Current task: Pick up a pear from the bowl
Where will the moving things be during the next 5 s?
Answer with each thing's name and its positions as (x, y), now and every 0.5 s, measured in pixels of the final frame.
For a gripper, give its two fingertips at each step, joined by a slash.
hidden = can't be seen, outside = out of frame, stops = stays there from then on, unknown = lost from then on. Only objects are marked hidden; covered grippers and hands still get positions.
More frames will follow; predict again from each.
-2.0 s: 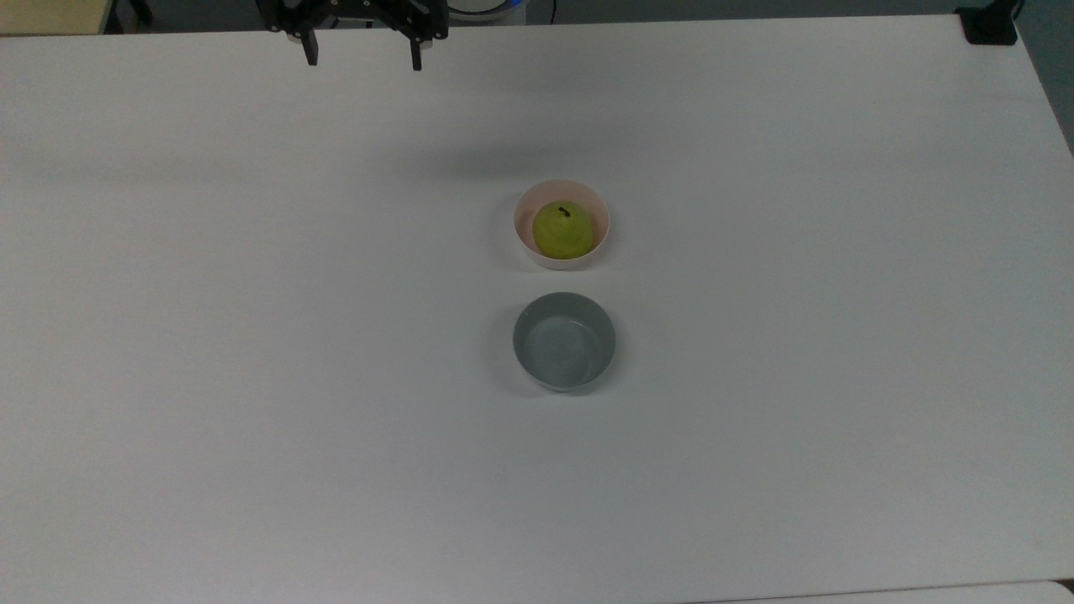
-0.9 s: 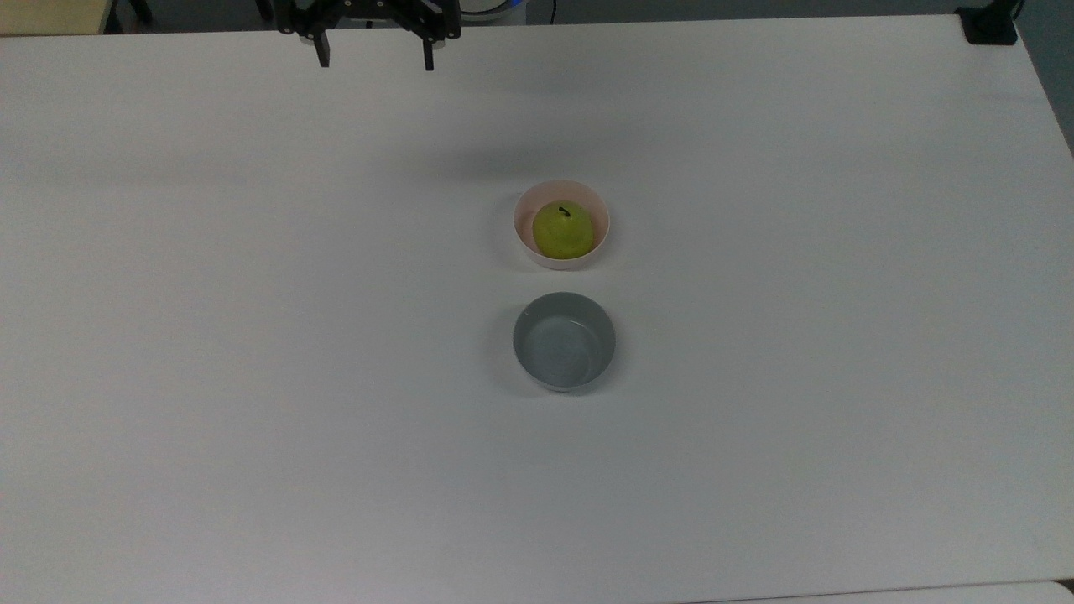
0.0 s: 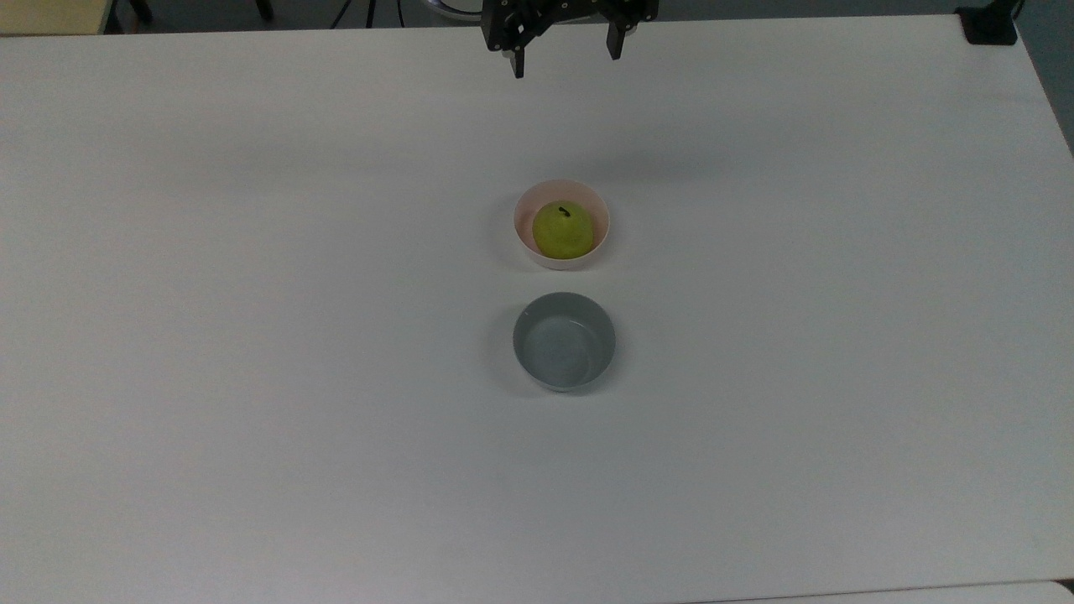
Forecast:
green pear: (562, 230) (562, 230) (562, 230) (562, 230) (562, 230) (562, 230) (567, 230) (567, 230) (564, 206) (563, 135) (518, 99)
gripper: (521, 68)/(608, 52) (535, 148)/(612, 131) (526, 206)/(595, 188) (527, 217)/(594, 199) (524, 222)/(590, 204) (526, 232)/(587, 215) (537, 232)/(591, 216) (540, 232)/(589, 217) (534, 206)/(586, 192) (531, 129)/(591, 118) (498, 94)/(565, 85)

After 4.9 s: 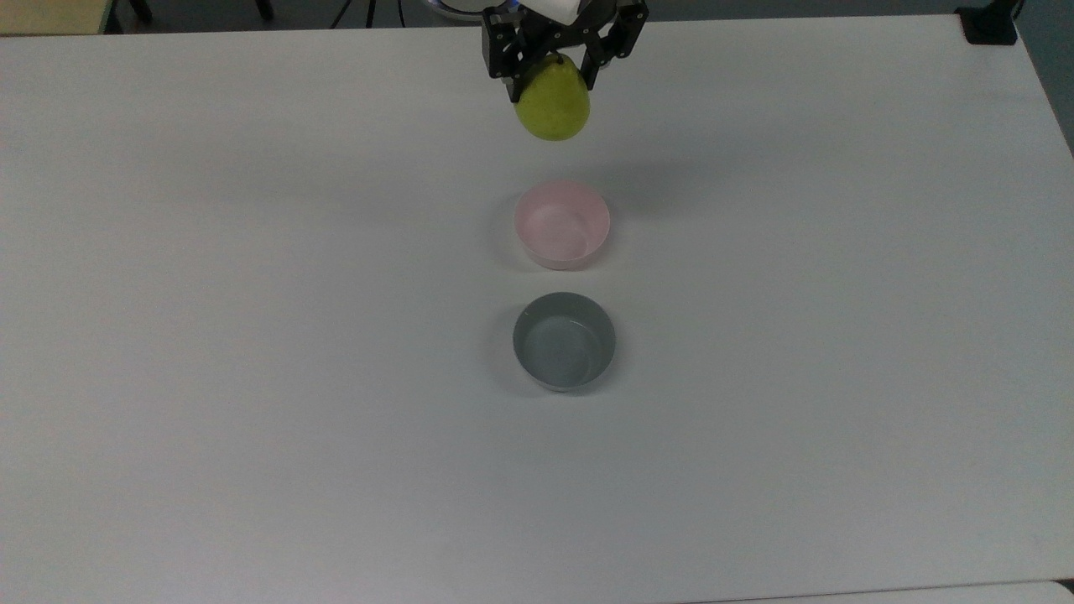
green pear: (552, 97) (416, 102) (340, 100) (310, 140) (324, 207) (332, 237) (335, 250) stops
gripper: (518, 92)/(583, 83) (377, 95)/(447, 87) (266, 81)/(338, 72) (273, 141)/(341, 133) (294, 204)/(353, 195) (302, 234)/(358, 225) (304, 246)/(360, 237) (290, 244)/(362, 233) (269, 202)/(348, 192) (250, 152)/(338, 144) (236, 102)/(332, 97)

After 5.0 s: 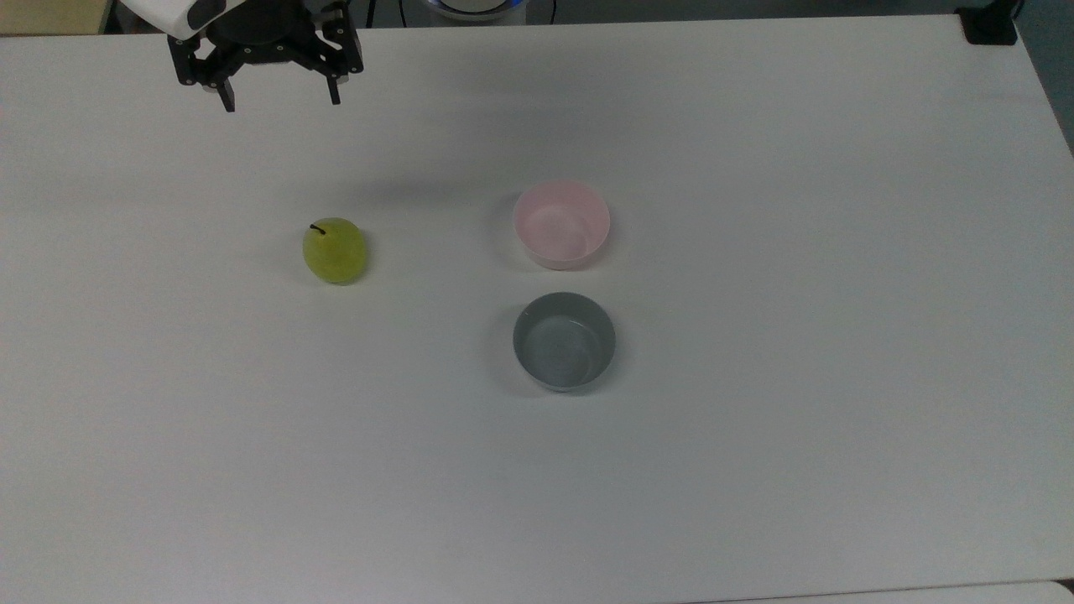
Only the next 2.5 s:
gripper: (236, 103)/(331, 97) (330, 116)/(423, 111) (358, 73)/(454, 69) (336, 38)/(433, 38) (328, 37)/(426, 37) unknown

